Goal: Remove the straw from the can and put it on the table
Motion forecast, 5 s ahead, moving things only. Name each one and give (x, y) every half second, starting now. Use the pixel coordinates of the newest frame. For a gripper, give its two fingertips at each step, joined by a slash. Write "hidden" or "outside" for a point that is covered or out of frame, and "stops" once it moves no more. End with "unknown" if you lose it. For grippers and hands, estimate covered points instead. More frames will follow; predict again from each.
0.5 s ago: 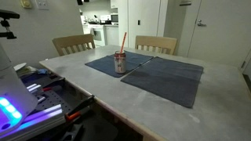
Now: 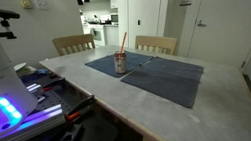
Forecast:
gripper: (88, 2)/(82, 4) (100, 8)/(92, 11) (122, 17)/(111, 19) (133, 23)/(120, 22) (133, 23)/(121, 23) (135, 27)/(123, 26) (134, 35)/(122, 33) (133, 39)/(122, 36) (132, 41)/(125, 39) (128, 42)/(122, 40) (124, 42)/(119, 40)

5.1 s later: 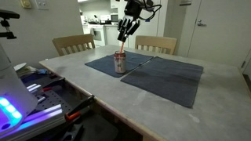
orange straw: (121, 52) (120, 52) (120, 52) (121, 49) (123, 42) (124, 36) (126, 31) (128, 28) (126, 23) (124, 32) (121, 41)
gripper: (124, 42)/(120, 40) (123, 41)/(122, 40) (121, 39)/(120, 39) (122, 35)/(121, 35) (124, 27)/(123, 27) (124, 20)/(123, 20) (126, 14)/(125, 14) (128, 10)/(127, 10) (126, 5)/(124, 5) (123, 12)/(122, 12) (116, 27)/(115, 26)

